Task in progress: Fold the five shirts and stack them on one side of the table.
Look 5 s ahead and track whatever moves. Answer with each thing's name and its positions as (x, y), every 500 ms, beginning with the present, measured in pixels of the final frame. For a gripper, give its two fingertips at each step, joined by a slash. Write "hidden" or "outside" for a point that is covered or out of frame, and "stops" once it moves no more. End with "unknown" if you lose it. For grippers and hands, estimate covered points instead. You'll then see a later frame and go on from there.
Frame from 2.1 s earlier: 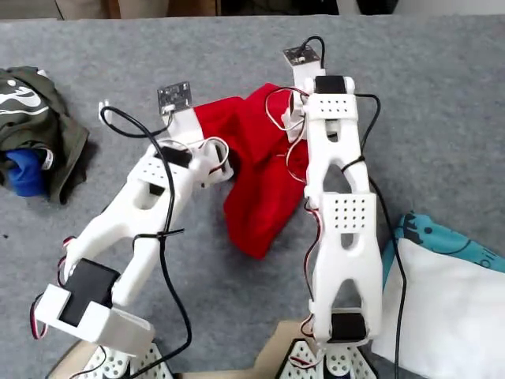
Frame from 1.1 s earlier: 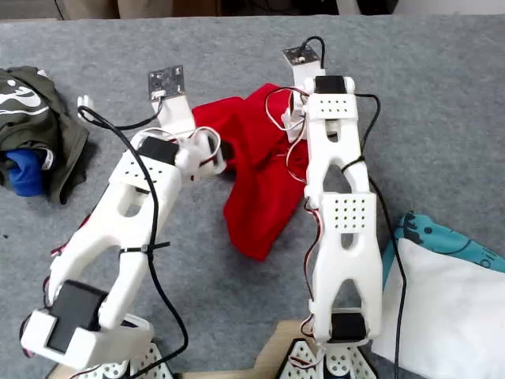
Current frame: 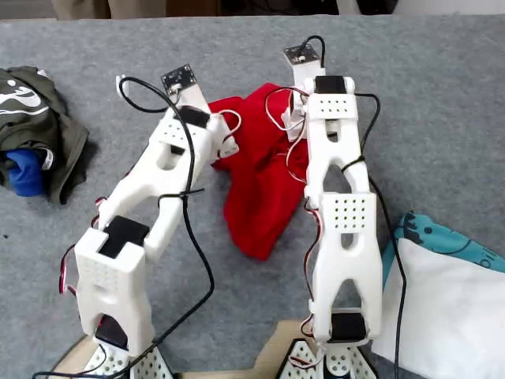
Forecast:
red t-shirt: (257, 159) (257, 160) (257, 161) (250, 157) (216, 132) (92, 136) (74, 150) (126, 149) (178, 149) (202, 152) (208, 157)
left gripper: (202, 165)/(226, 156) (201, 162)/(220, 155) (204, 164)/(221, 159) (199, 151)/(207, 148) (130, 84)/(141, 79) (33, 36)/(43, 31) (49, 40)/(59, 35) (130, 68)/(145, 62) (212, 96)/(230, 89) (239, 130)/(258, 124) (229, 168)/(246, 163)
right gripper: (305, 149)/(312, 147) (305, 149)/(312, 147) (305, 149)/(312, 147) (305, 148)/(314, 145) (305, 140)/(319, 138) (303, 145)/(324, 142) (313, 150)/(337, 149) (334, 148)/(357, 149) (355, 145)/(378, 149) (364, 144)/(386, 149) (364, 144)/(386, 149)

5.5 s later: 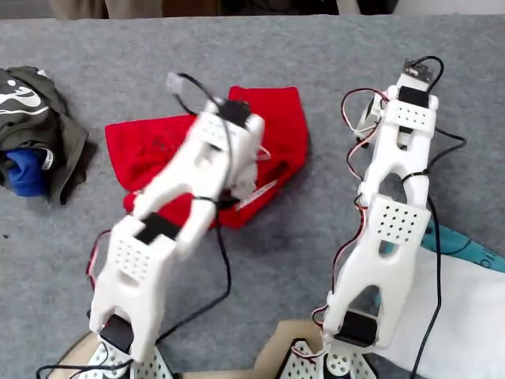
red t-shirt: (213, 162) (215, 170) (214, 174) (214, 174) (214, 174) (214, 174) (215, 174) (216, 180) (221, 182) stops
left gripper: (219, 207)/(235, 202) (247, 199)/(269, 194) (150, 144)/(170, 140) (133, 141)/(153, 132) (116, 138)/(136, 124) (99, 134)/(118, 117) stops
right gripper: (364, 144)/(386, 149) (364, 144)/(386, 149) (364, 144)/(386, 149) (338, 138)/(361, 142) (312, 132)/(336, 134) (286, 126)/(311, 127) (299, 127)/(310, 126) (301, 156)/(313, 153) (325, 145)/(338, 145) (305, 131)/(333, 137) (304, 133)/(331, 140)

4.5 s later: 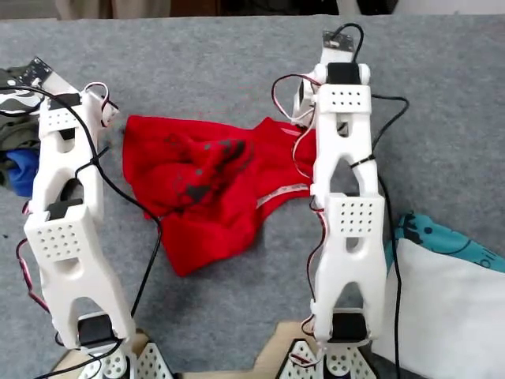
red t-shirt: (221, 182) (221, 182) (221, 182) (221, 182) (221, 181) (223, 180) (225, 178) (239, 173) stops
left gripper: (99, 134)/(118, 117) (99, 134)/(118, 117) (99, 134)/(118, 117) (99, 134)/(118, 117) (99, 134)/(118, 117) (99, 134)/(118, 117) (99, 134)/(118, 117) (115, 134)/(136, 119) (127, 135)/(149, 119) (138, 136)/(162, 118) (146, 137)/(170, 119)
right gripper: (305, 131)/(333, 137) (304, 133)/(331, 140) (304, 135)/(329, 142) (306, 137)/(327, 144) (316, 138)/(326, 141) (321, 129)/(331, 133) (327, 121)/(335, 124) (350, 115)/(357, 119) stops

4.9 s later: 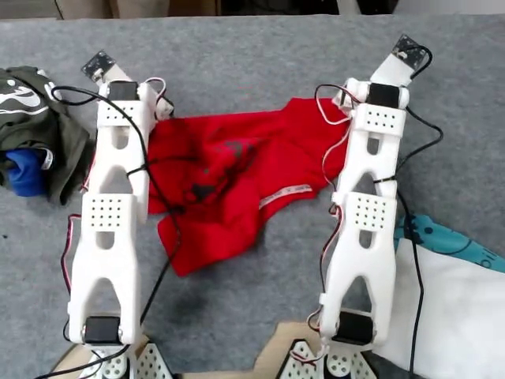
red t-shirt: (237, 174) (237, 175) (238, 174) (238, 175) (238, 175) (234, 172) (232, 153) (243, 151) (263, 203) (284, 254) (244, 211)
left gripper: (148, 137)/(172, 118) (135, 139)/(156, 123) (133, 136)/(152, 120) (146, 132)/(165, 118) (149, 134)/(160, 127) (146, 121)/(153, 116) (122, 76)/(130, 71) (82, 64)/(90, 60) (45, 130)/(54, 127) (7, 196)/(17, 193) (16, 148)/(26, 147)
right gripper: (350, 115)/(357, 119) (350, 115)/(357, 119) (350, 115)/(357, 119) (350, 115)/(357, 119) (350, 115)/(357, 119) (341, 111)/(350, 114) (337, 63)/(347, 65) (371, 30)/(383, 30) (428, 99)/(438, 98) (484, 167)/(493, 165) (383, 49)/(400, 46)

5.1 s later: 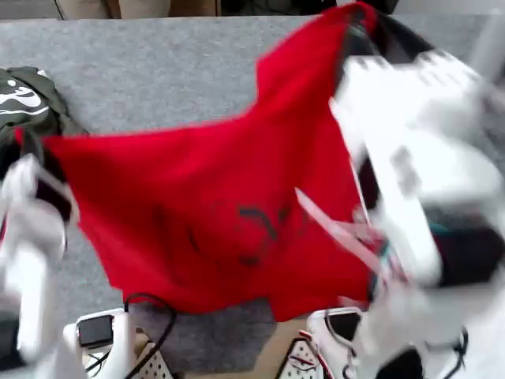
red t-shirt: (233, 197) (206, 156) (207, 157) (215, 193) (221, 211) (222, 214) (222, 214) (222, 214) (222, 214) (220, 211) (217, 205)
left gripper: (21, 133)/(30, 132) (28, 88)/(38, 87) (45, 98)/(54, 94) (81, 159)/(91, 156) (103, 205)/(112, 201) (109, 234)/(119, 230) (109, 249)/(127, 243) (105, 241)/(133, 230) (106, 214)/(129, 198) (103, 200)/(124, 181) (87, 183)/(99, 174)
right gripper: (355, 16)/(374, 13) (301, 2)/(314, 0) (305, 12)/(316, 9) (308, 99)/(319, 95) (318, 180)/(329, 176) (322, 241)/(333, 235) (320, 262)/(335, 253) (310, 245)/(333, 231) (297, 188)/(323, 176) (295, 162)/(317, 156) (298, 140)/(312, 136)

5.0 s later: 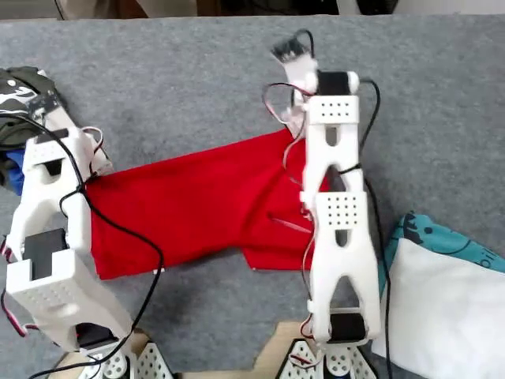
left gripper: (87, 183)/(99, 174) (84, 167)/(101, 156) (87, 191)/(107, 179) (93, 225)/(114, 211) (95, 238)/(117, 224) (95, 238)/(117, 224) (95, 238)/(117, 224) (95, 238)/(117, 224) (96, 237)/(119, 223) (105, 228)/(129, 218) (122, 235)/(145, 227)
right gripper: (298, 140)/(312, 136) (303, 131)/(323, 125) (289, 159)/(310, 152) (271, 197)/(291, 188) (263, 220)/(282, 211) (262, 235)/(280, 225) (261, 249)/(278, 240) (278, 255)/(295, 246) (294, 246)/(311, 238) (289, 189)/(309, 181) (282, 161)/(303, 154)

